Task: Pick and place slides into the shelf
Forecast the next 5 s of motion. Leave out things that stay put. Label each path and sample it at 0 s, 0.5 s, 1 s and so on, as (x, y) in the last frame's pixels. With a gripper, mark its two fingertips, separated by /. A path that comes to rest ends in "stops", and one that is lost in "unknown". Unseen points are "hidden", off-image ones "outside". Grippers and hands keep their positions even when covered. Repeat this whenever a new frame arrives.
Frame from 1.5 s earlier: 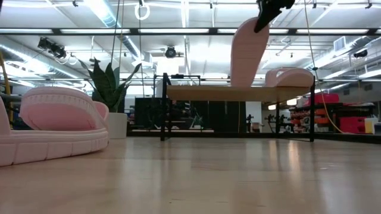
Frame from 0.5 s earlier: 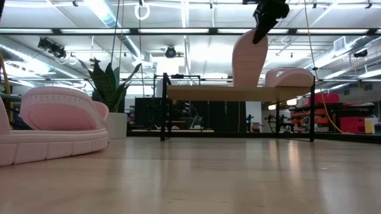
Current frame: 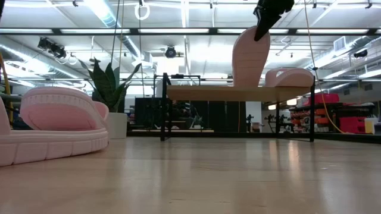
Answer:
large pink slide sandal: (250, 60) (252, 64) (255, 69) (256, 70) (257, 71) (255, 72) (255, 76) stops
robot's left gripper: outside outside outside outside outside outside outside outside outside outside (174, 11)/(175, 10)
robot's right gripper: (256, 41)/(256, 41) (259, 44)/(258, 45) (265, 62)/(265, 63) (264, 62)/(263, 62) (266, 61)/(264, 63) (263, 60)/(262, 63) (263, 61)/(263, 64) (264, 59)/(263, 63) (311, 20)/(306, 31) outside/(378, 11) outside

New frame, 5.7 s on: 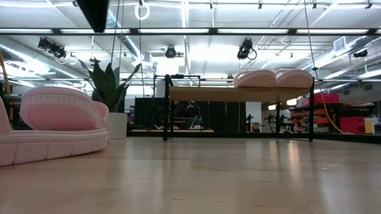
robot's left gripper: (96, 32)/(97, 30) outside outside outside outside outside outside (52, 27)/(45, 25) (49, 71)/(33, 83) (56, 95)/(47, 116) (56, 116)/(53, 130)
robot's right gripper: outside (361, 24)/(351, 44) outside/(329, 21) (305, 22)/(298, 46) (305, 27)/(298, 52) (331, 19)/(318, 47) (335, 20)/(321, 48) (319, 26)/(309, 52) stops

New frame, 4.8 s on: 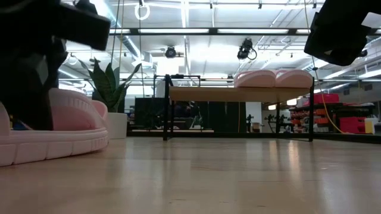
small pink slide sandal: (64, 117) (72, 106) (120, 65) (198, 6) hidden (207, 8) (194, 45) (192, 62) (193, 69) (191, 72) (188, 72)
robot's left gripper: (55, 113)/(48, 134) (54, 101)/(52, 107) (102, 34)/(101, 35) outside outside outside (193, 32)/(194, 34) (190, 53)/(191, 55) (191, 62)/(192, 64) (189, 64)/(189, 66) (186, 68)/(187, 70)
robot's right gripper: (319, 26)/(309, 52) (317, 26)/(308, 52) (317, 29)/(309, 54) (320, 29)/(311, 54) (322, 29)/(313, 55) (322, 31)/(313, 56) (313, 40)/(307, 63) (313, 38)/(307, 62) (325, 34)/(317, 60) stops

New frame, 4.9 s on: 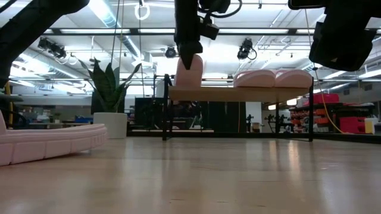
small pink slide sandal: (189, 72) (187, 73) (186, 74) (184, 75) (183, 76) (183, 79) stops
robot's left gripper: (187, 67)/(188, 69) (185, 70)/(185, 72) (183, 72)/(184, 75) (182, 74)/(184, 76) (177, 74)/(180, 77) (178, 74)/(181, 76) (176, 75)/(179, 78) (180, 71)/(183, 74) (180, 49)/(183, 44) outside (106, 80)/(95, 71)
robot's right gripper: (326, 34)/(318, 60) (326, 34)/(318, 60) (326, 34)/(318, 60) (331, 32)/(322, 60) (334, 31)/(324, 59) (334, 32)/(324, 60) (334, 32)/(324, 60) (335, 33)/(324, 60) (366, 36)/(348, 64) outside/(359, 62) (373, 34)/(353, 62)

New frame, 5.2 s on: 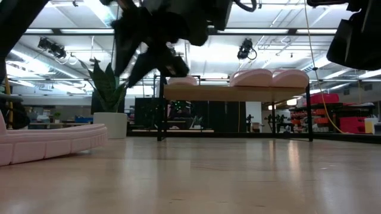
small pink slide sandal: (24, 137) (24, 137) (20, 136) (10, 129) (26, 86) (51, 43) hidden hidden hidden (199, 0) (212, 24)
robot's left gripper: (127, 87)/(115, 77) (129, 118)/(111, 106) (93, 145)/(75, 132) (66, 135)/(61, 132) (60, 103)/(56, 99) (173, 41)/(172, 39) outside outside outside (194, 2)/(194, 0) (197, 42)/(198, 41)
robot's right gripper: (372, 33)/(354, 62) (369, 32)/(356, 62) (365, 33)/(353, 63) (365, 34)/(353, 63) (359, 36)/(348, 63) outside outside outside outside outside (360, 58)/(353, 75)

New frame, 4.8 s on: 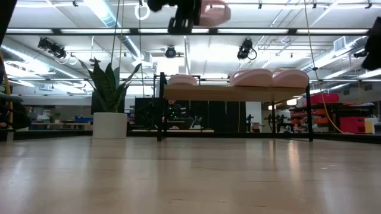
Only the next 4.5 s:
small pink slide sandal: (211, 12) (214, 43) (212, 49) (218, 44) (214, 56) (217, 66) (219, 66) (217, 61) (213, 52) (218, 49)
robot's left gripper: (198, 24)/(198, 22) (203, 51)/(203, 50) (209, 57)/(209, 55) (213, 54)/(213, 52) (209, 62)/(209, 61) (209, 70)/(210, 69) (210, 71)/(210, 69) (207, 65)/(207, 63) (205, 57)/(205, 56) (208, 56)/(208, 55)
robot's right gripper: (378, 47)/(367, 67) (334, 62)/(330, 76) (335, 46)/(323, 58) (332, 39)/(319, 50) (332, 40)/(320, 51) (335, 45)/(325, 56) (338, 45)/(328, 57) (346, 57)/(333, 66) (355, 64)/(340, 68) (379, 62)/(361, 70)

